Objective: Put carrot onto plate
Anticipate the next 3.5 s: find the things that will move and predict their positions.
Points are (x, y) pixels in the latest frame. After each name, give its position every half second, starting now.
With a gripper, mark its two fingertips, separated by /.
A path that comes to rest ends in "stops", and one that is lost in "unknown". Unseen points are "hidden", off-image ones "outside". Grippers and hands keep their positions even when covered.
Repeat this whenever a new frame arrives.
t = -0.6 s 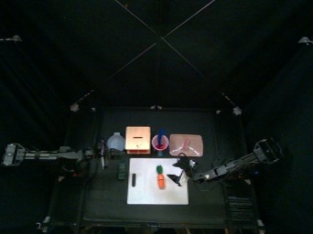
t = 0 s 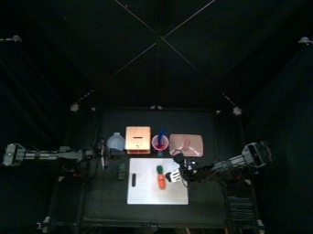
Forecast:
orange toy carrot: (161, 177) (160, 177) (162, 176) (170, 169) (195, 150) (198, 145) stops
robot's right gripper: (166, 176)/(174, 171) (157, 179)/(166, 176) (155, 179)/(164, 177) (160, 175)/(168, 173) (190, 149)/(198, 149) (193, 146)/(200, 147) (188, 144)/(197, 145) (180, 157)/(184, 150)

